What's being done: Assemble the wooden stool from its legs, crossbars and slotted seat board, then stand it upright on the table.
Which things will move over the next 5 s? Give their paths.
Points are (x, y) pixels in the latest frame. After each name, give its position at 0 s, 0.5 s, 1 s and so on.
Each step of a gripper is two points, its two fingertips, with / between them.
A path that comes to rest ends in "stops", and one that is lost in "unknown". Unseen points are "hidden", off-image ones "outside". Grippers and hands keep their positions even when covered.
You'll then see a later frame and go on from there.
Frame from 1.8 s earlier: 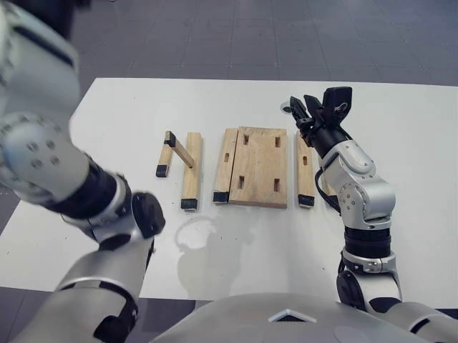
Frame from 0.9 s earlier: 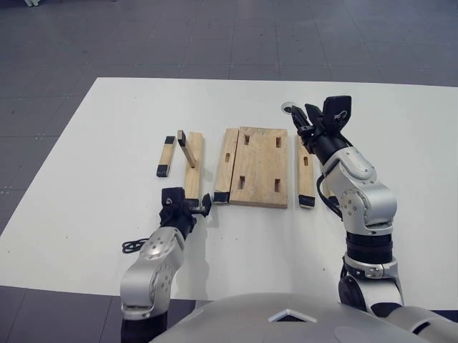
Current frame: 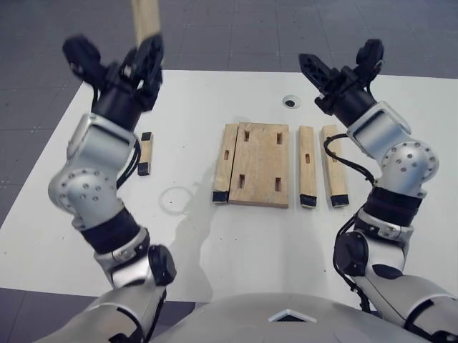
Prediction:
slotted wooden seat board: (260, 166) (260, 166) (260, 166) (260, 166) (260, 166) (258, 172) (253, 186) (248, 201) stops
wooden leg with black tip: (146, 11) (241, 1) (267, 30) (283, 40) (298, 43) (311, 55) (320, 80) (328, 106) (315, 125) (305, 144) (300, 144)
wooden crossbar with black ends: hidden hidden (261, 0) (269, 0) (279, 1) (287, 18) (290, 58) (293, 98) (282, 119) (271, 138) (266, 139)
left gripper: (159, 34)/(137, 46) (242, 13)/(224, 19) (256, 62)/(240, 64) (255, 101)/(239, 93) (253, 134)/(235, 114) (245, 162)/(231, 136) (231, 182)/(225, 156) (217, 203)/(218, 177) (219, 207)/(220, 180) stops
right gripper: (300, 55)/(312, 55) (272, 6)/(264, 15) (258, 20)/(252, 34) (269, 25)/(264, 37) (286, 24)/(280, 33) (296, 41)/(294, 44) (298, 81)/(304, 78) (299, 122)/(315, 112) (289, 141)/(305, 130) (280, 159)/(295, 147) (275, 160)/(290, 146)

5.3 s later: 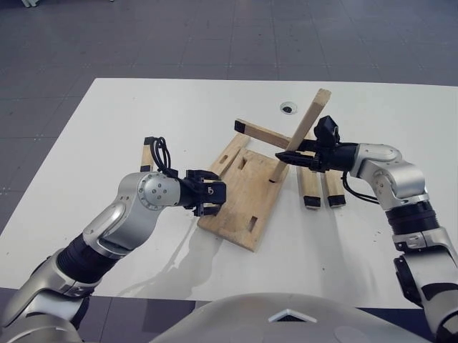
slotted wooden seat board: (245, 199) (250, 197) (250, 197) (250, 197) (253, 196) (256, 199) (255, 198) (256, 195) (258, 190) stops
wooden leg with black tip: (298, 138) (303, 129) (304, 130) (305, 131) (316, 133) (313, 134) (312, 134) (312, 133) (315, 128) stops
wooden crossbar with black ends: (265, 134) (268, 131) (269, 131) (270, 131) (280, 130) (276, 134) (276, 133) (278, 131) (281, 126) stops
wooden leg with black tip: (333, 166) (333, 166) (333, 166) (333, 166) (333, 166) (333, 166) (332, 166) (334, 166) (342, 165) (339, 164) (350, 143)
left gripper: (220, 208)/(221, 179) (228, 212)/(228, 181) (228, 212)/(228, 181) (228, 212)/(228, 181) (228, 208)/(228, 177) (233, 212)/(230, 182) (232, 205)/(215, 183) (233, 197)/(206, 182) (237, 191)/(212, 175) (238, 190)/(213, 175) (232, 171)/(202, 160)
right gripper: (275, 154)/(290, 141) (278, 139)/(291, 121) (290, 86)/(303, 76) (301, 34)/(315, 31) (321, 29)/(332, 28) outside outside (329, 192)/(371, 188) (323, 178)/(361, 175) (324, 179)/(359, 176) (338, 167)/(370, 165)

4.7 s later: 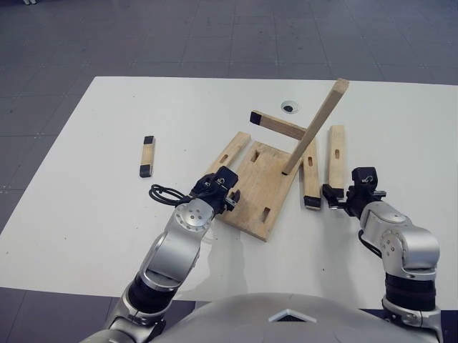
slotted wooden seat board: (258, 190) (258, 190) (258, 190) (258, 190) (258, 190) (258, 190) (258, 190) (258, 190) (258, 190) (264, 189) (291, 183)
wooden leg with black tip: (315, 128) (315, 127) (316, 127) (316, 126) (316, 126) (316, 126) (316, 126) (316, 126) (316, 126) (316, 122) (315, 104)
wooden leg with black tip: (310, 169) (310, 169) (310, 169) (310, 169) (310, 169) (310, 169) (310, 169) (310, 169) (310, 169) (312, 169) (319, 168)
wooden leg with black tip: (336, 163) (359, 130) (382, 97) (382, 56) (296, 9) (250, 45) (249, 49) (235, 40) (212, 23) (228, 28) (216, 48)
left gripper: (239, 189)/(213, 174) (227, 160)/(194, 150) (214, 130)/(174, 125) (213, 90)/(174, 90) (249, 29)/(240, 29) (265, 33)/(264, 29) (263, 29)/(249, 31) (243, 18)/(229, 20) (209, 0)/(198, 0) (227, 4)/(214, 5) (224, 26)/(213, 30)
right gripper: (324, 184)/(358, 181) (347, 155)/(377, 154) (370, 126)/(397, 127) (370, 82)/(393, 85) (291, 17)/(307, 13) (266, 87)/(280, 65) (264, 91)/(276, 68) (267, 138)/(278, 112) (267, 228)/(276, 201) (267, 237)/(273, 210) (311, 219)/(312, 192)

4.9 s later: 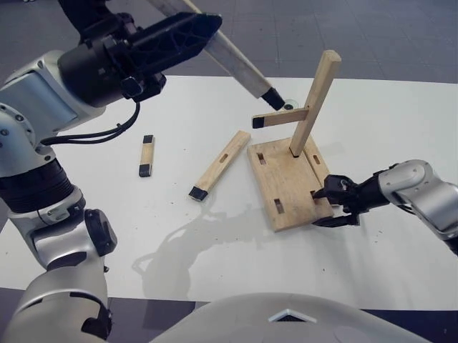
slotted wooden seat board: (290, 183) (294, 182) (299, 181) (302, 181) (298, 184) (295, 188) (294, 189) (294, 189) (291, 190) (286, 191) (283, 192)
wooden leg with black tip: (314, 104) (318, 103) (321, 101) (322, 100) (311, 103) (299, 106) (297, 106) (297, 106) (295, 108) (293, 109) (291, 110)
wooden crossbar with black ends: (281, 118) (285, 117) (289, 115) (290, 116) (281, 123) (272, 129) (270, 131) (270, 131) (267, 131) (264, 130) (261, 130)
wooden leg with black tip: (318, 169) (322, 166) (325, 164) stops
wooden leg with black tip: (217, 44) (213, 63) (210, 82) (207, 100) (205, 112) (202, 124) (216, 134) (226, 137) (226, 137) (223, 135) (221, 134)
left gripper: (223, 19)/(210, 24) (232, 57)/(222, 56) (241, 96)/(233, 89) (247, 128)/(241, 117) (242, 136)/(234, 126) (237, 145)/(228, 136) (246, 151)/(236, 143) (254, 154)/(243, 145) (253, 155)/(242, 145) (250, 156)/(239, 145) (247, 156)/(237, 144)
right gripper: (312, 224)/(312, 196) (305, 203)/(313, 178) (298, 182)/(313, 160) (292, 165)/(312, 145) (286, 166)/(305, 146) (280, 166)/(297, 148) (281, 163)/(298, 145) (281, 161)/(299, 143) (279, 156)/(297, 138) (276, 151)/(296, 132) (273, 145)/(293, 123)

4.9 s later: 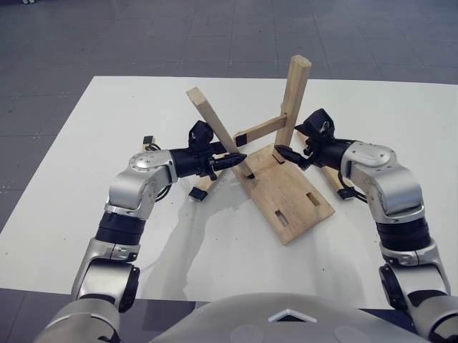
right gripper: (274, 146)/(295, 127) (267, 137)/(286, 108) (260, 127)/(278, 89) (255, 142)/(264, 106) (247, 152)/(249, 120) (240, 148)/(242, 115) (241, 144)/(243, 110) (242, 137)/(245, 100) (242, 136)/(245, 97) (242, 139)/(247, 104) (248, 126)/(260, 90)

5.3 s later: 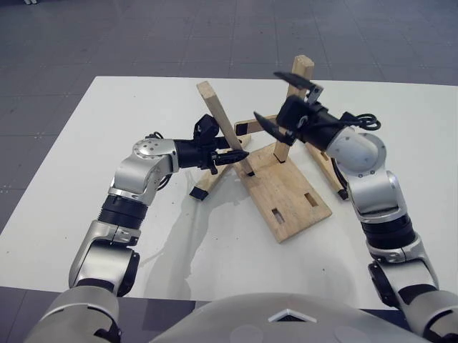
slotted wooden seat board: (281, 191) (281, 191) (282, 195) (283, 199) (283, 199) (283, 199) (278, 200) (274, 198) (275, 201) stops
wooden leg with black tip: (293, 109) (293, 109) (295, 113) (297, 116) (298, 117) (298, 117) (302, 120) (296, 118) (300, 122) (304, 126) (307, 127)
wooden crossbar with black ends: (263, 124) (263, 124) (264, 128) (265, 131) (266, 133) (266, 135) (266, 136) (261, 134) (264, 138) (267, 140) (269, 140)
wooden leg with black tip: (225, 129) (225, 129) (227, 133) (229, 136) (230, 137) (231, 138) (228, 134) (223, 134) (227, 135) (230, 135) (232, 134)
left gripper: (250, 153)/(241, 141) (250, 153)/(241, 141) (251, 156)/(243, 145) (252, 160)/(244, 149) (253, 162)/(245, 149) (253, 163)/(245, 150) (250, 162)/(241, 147) (245, 161)/(236, 146) (247, 162)/(238, 146) (248, 167)/(240, 150) (246, 177)/(241, 160)
right gripper: (254, 112)/(273, 73) (250, 103)/(268, 92) (252, 104)/(263, 97) (253, 106)/(259, 102) (292, 121)/(298, 118) (331, 136)/(336, 133) (317, 125)/(323, 122) (299, 126)/(306, 122) (266, 105)/(272, 102) (252, 113)/(258, 110) (269, 164)/(274, 160)

